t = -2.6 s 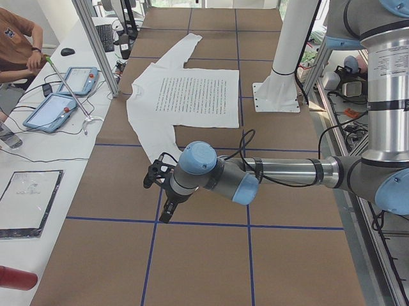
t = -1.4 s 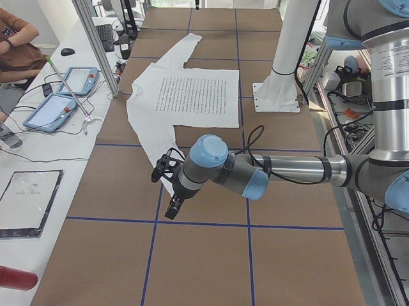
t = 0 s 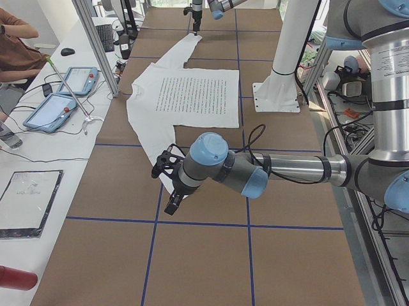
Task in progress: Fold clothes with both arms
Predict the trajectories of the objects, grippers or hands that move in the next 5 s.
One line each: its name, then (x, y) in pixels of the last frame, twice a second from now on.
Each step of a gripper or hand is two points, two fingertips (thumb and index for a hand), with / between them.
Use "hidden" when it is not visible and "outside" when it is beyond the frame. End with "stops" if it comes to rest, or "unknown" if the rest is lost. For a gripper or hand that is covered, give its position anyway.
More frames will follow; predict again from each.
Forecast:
person's hand: outside outside outside outside (48, 52)/(54, 52) (42, 50)/(44, 53) stops
robot's left gripper: (168, 209)/(179, 188) (167, 208)/(179, 186) (167, 206)/(178, 185) (166, 202)/(178, 181) stops
robot's right gripper: (197, 37)/(199, 32) (198, 39)/(201, 34) (199, 39)/(201, 35) (200, 39)/(201, 37) (200, 36)/(200, 36) (192, 35)/(192, 35) (180, 49)/(180, 49) (170, 75)/(170, 75) (174, 93)/(174, 93) (179, 102)/(179, 102) (182, 106)/(182, 106)

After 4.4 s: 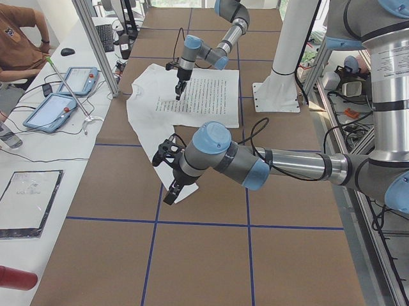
robot's left gripper: (167, 200)/(178, 179) (167, 199)/(178, 179) (166, 198)/(178, 178) (166, 198)/(178, 178) (167, 199)/(177, 178) (170, 201)/(176, 180) (179, 197)/(181, 177) (188, 190)/(187, 172) (193, 189)/(192, 174) (195, 190)/(195, 177) (194, 192)/(194, 180)
robot's right gripper: (178, 100)/(178, 100) (182, 105)/(182, 105) (183, 107)/(183, 107) (183, 107)/(183, 107) (182, 106)/(185, 103) (180, 81)/(185, 78) (178, 48)/(184, 45) (183, 30)/(187, 26) (186, 26)/(190, 22) stops

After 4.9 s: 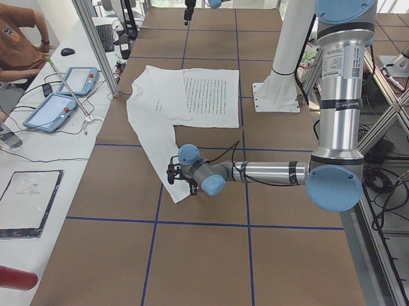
robot's left gripper: (194, 192)/(194, 180) (194, 192)/(194, 182) (194, 186)/(194, 185) (194, 183)/(194, 183) (197, 191)/(196, 182) (197, 192)/(196, 183) (197, 193)/(197, 184) (197, 193)/(197, 185) (197, 191)/(197, 186) (194, 178)/(194, 177) (174, 130)/(174, 129)

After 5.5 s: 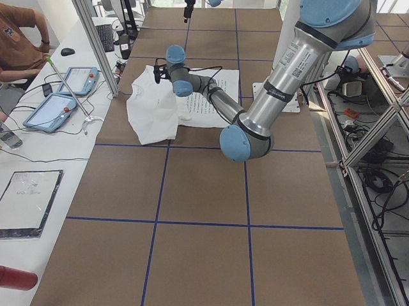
robot's left gripper: (175, 89)/(175, 89) (184, 69)/(184, 68) (190, 68)/(190, 68) (194, 67)/(194, 67) (194, 69)/(194, 66) (196, 74)/(197, 62) (192, 85)/(196, 72) (188, 87)/(192, 75) (190, 92)/(192, 79) stops
robot's right gripper: (187, 24)/(190, 19) (187, 23)/(190, 18) (187, 21)/(190, 17) (188, 21)/(191, 16) (188, 21)/(191, 16) (188, 21)/(191, 17) (193, 27)/(197, 24) (207, 46)/(212, 43) (223, 64)/(230, 60) (232, 69)/(238, 65) (234, 71)/(240, 67)

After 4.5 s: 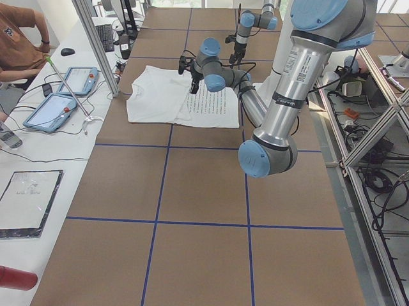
robot's left gripper: (191, 93)/(193, 79) (191, 94)/(193, 80) (192, 95)/(193, 82) (192, 95)/(193, 82) (191, 96)/(193, 82) (192, 98)/(193, 84) (206, 106)/(203, 93) (237, 122)/(231, 112) (244, 126)/(239, 118) (241, 127)/(236, 119) (240, 128)/(235, 121)

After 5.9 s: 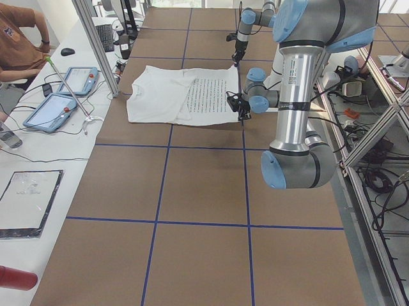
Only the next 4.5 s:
white long-sleeved printed shirt: (183, 96) (182, 96) (181, 96) (179, 96) (175, 96) (170, 96) (167, 97) (166, 97) stops
robot's left gripper: (239, 120)/(239, 120) (245, 110)/(245, 109) (242, 95)/(242, 94) (221, 91)/(221, 91) (195, 97)/(195, 97) (171, 100)/(170, 100) (158, 111)/(158, 110) (149, 115)/(149, 114) (145, 120)/(145, 120) (144, 121)/(143, 120)
robot's right gripper: (236, 67)/(236, 67) (240, 60)/(240, 60) (235, 56)/(235, 56) (215, 58)/(215, 58) (186, 57)/(186, 57) (165, 54)/(165, 54) (156, 60)/(156, 60) (154, 62)/(154, 62) (153, 64)/(153, 64) (153, 66)/(154, 66)

